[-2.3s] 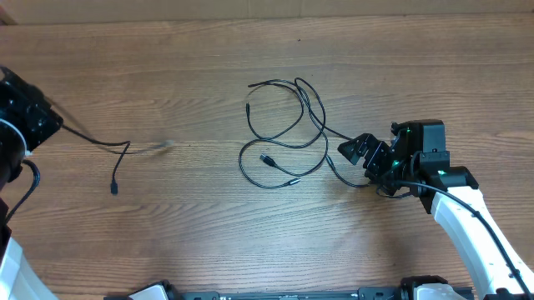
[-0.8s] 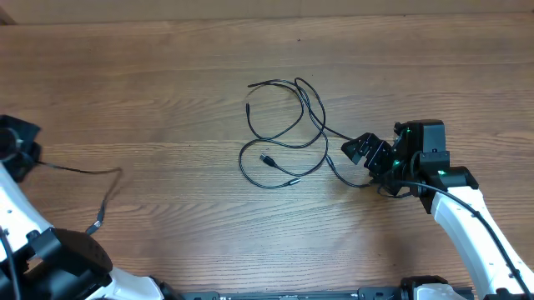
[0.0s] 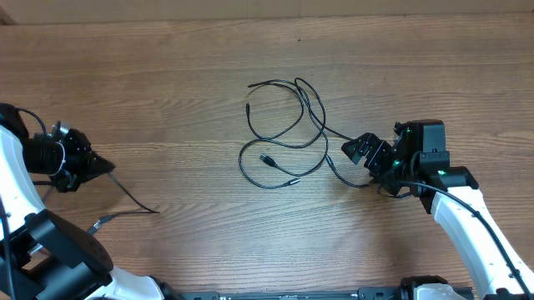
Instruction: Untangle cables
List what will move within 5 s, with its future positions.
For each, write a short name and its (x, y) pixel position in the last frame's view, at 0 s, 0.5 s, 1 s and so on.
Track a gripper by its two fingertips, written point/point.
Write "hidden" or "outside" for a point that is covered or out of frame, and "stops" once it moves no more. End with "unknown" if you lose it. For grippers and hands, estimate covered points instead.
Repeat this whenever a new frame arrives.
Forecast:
thin black USB cable: (96, 198) (107, 179) (109, 184) (112, 194) (94, 189) (63, 178) (53, 168) (83, 196) (95, 203) (96, 200) (96, 198)
robot's left gripper: (113, 164)/(114, 164) (127, 136)/(127, 136) (127, 154)/(127, 154) (113, 176)/(113, 176) (46, 224)/(46, 224) outside (13, 161)/(13, 161) (88, 188)/(88, 188) (106, 219)/(120, 210) (90, 184)/(125, 157) (146, 127)/(175, 103)

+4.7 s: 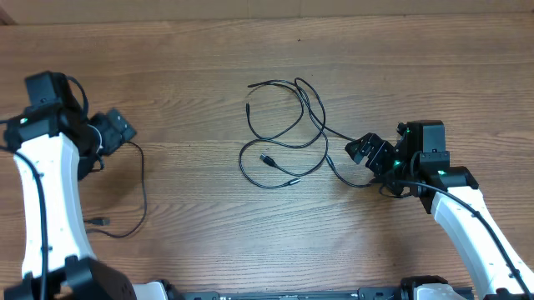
black USB cable with black plugs: (288, 123) (288, 123) (288, 123) (288, 123) (281, 120) (255, 71) (271, 73) (194, 73) (116, 73) (81, 75) (75, 72)
black cable with silver plugs: (305, 143) (305, 143) (305, 143) (305, 143) (304, 144) (271, 142) (268, 139) stops
robot's left gripper: (95, 161)/(129, 130) (181, 111)/(214, 97) (251, 93)/(287, 82) (276, 99)/(297, 74) (282, 69)/(282, 69) (272, 36)/(272, 36) (276, 22)/(276, 23) outside outside (32, 36)/(33, 36) (50, 42)/(69, 15)

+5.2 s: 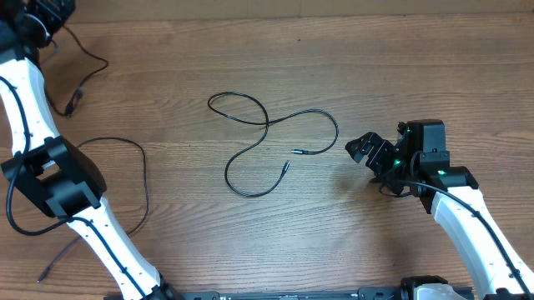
black USB cable with black plugs: (73, 68) (83, 66) (86, 65) (84, 64) (83, 63) (71, 71) (57, 87) (54, 90) stops
robot's left gripper: (50, 11)/outside (45, 67)/(57, 26) (90, 36)/(110, 4) (152, 34)/(187, 17) (155, 61)/(155, 60) (91, 67)/(92, 67) (62, 37)/(63, 36) outside (56, 16)/(67, 10) (151, 24)/(208, 9) (187, 42)/(234, 24)

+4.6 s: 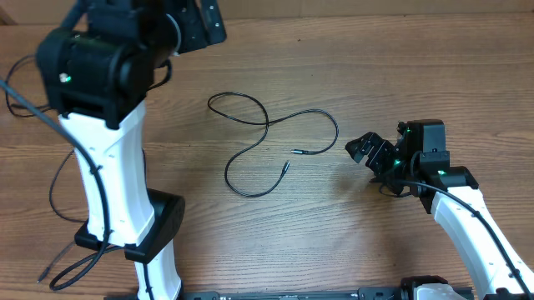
black cable with silver plugs: (268, 138) (268, 138) (268, 138) (268, 138) (268, 138) (268, 138) (268, 138) (268, 138) (267, 138) (267, 137) (254, 129)
robot's left gripper: (161, 28)/(217, 12) (195, 55)/(239, 38) (215, 105)/(251, 91) (218, 112)/(252, 96) (225, 108)/(260, 89) (212, 136)/(243, 111) (246, 124)/(282, 113) (254, 138)/(287, 124) (250, 131)/(282, 115) (261, 123)/(268, 119) (223, 99)/(223, 99)

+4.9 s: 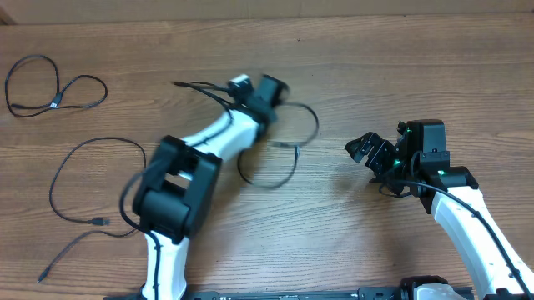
black cable with silver plugs: (266, 136) (203, 100) (178, 86) stops
robot's left gripper: (245, 111)/(245, 111) (148, 53)/(148, 53) (144, 61)/(166, 50) (115, 54)/(156, 34) (102, 93)/(150, 71) (109, 186)/(156, 166) (115, 211)/(161, 191) (127, 227)/(174, 214) (132, 232)/(177, 223) (137, 197)/(179, 188) (141, 177)/(182, 171)

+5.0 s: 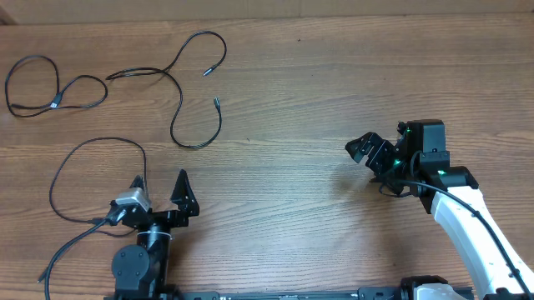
robot's left gripper: (141, 177)/(182, 171) (155, 175)/(199, 179) stops
robot's right gripper: (349, 147)/(375, 170) (349, 147)/(375, 170) (349, 147)/(375, 170) (349, 147)/(375, 170) (349, 147)/(375, 170) (349, 147)/(375, 170) (349, 147)/(375, 170) (353, 149)/(380, 172) (360, 157)/(391, 178) (375, 160)/(406, 184) (388, 161)/(421, 182)

